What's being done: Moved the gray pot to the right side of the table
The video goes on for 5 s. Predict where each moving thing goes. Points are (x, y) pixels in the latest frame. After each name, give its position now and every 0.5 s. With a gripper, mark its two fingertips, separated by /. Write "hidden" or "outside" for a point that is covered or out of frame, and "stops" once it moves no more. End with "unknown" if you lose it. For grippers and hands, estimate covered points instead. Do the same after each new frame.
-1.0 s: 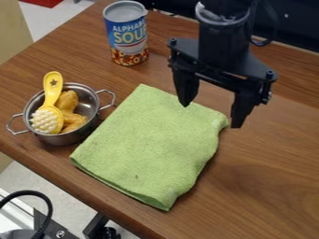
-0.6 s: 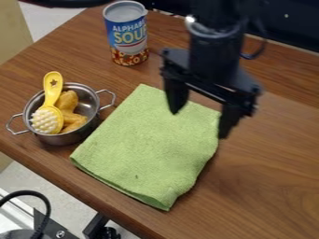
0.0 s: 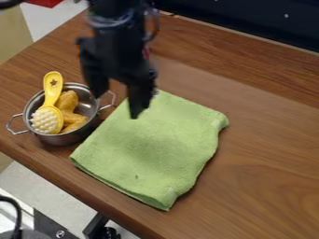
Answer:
gray metal pot: (61, 114) (61, 114) (61, 114) (61, 114) (61, 114) (61, 113) (60, 109) (56, 100) (67, 75) (114, 59) (165, 54)
yellow scrub brush: (49, 106) (49, 106) (49, 106) (49, 107) (49, 107) (54, 108) (55, 102) (51, 93) (61, 67) (110, 48) (163, 38)
toy chicken wing: (68, 112) (68, 112) (68, 112) (68, 113) (68, 114) (67, 114) (63, 111) (59, 103) (69, 79) (112, 64) (161, 58)
black robot gripper: (97, 97)/(134, 118) (71, 106)/(104, 126) (66, 112)/(97, 130) (69, 113)/(96, 130) (72, 114)/(95, 130) (78, 117)/(91, 128) (80, 123)/(87, 131) (77, 118)/(82, 125) (85, 96)/(89, 104) (124, 84)/(125, 93) (167, 79)/(165, 87)

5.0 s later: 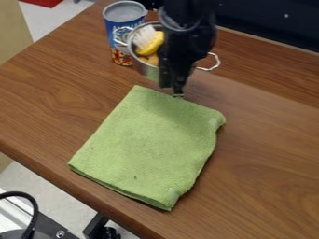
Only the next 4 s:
gray metal pot: (165, 54) (204, 57) (215, 66) (226, 76) (233, 82) (231, 84) stops
yellow scrub brush: (163, 38) (203, 41) (214, 52) (225, 62) (232, 69) (231, 72) stops
toy chicken wing: (161, 58) (201, 60) (212, 70) (224, 79) (231, 85) (233, 87) stops
black robot gripper: (167, 79)/(165, 87) (208, 82)/(206, 90) (219, 91)/(217, 100) (231, 100)/(228, 109) (236, 101)/(239, 115) (230, 90)/(249, 114) (209, 71)/(238, 97) (161, 64)/(196, 84) (108, 71)/(146, 88)

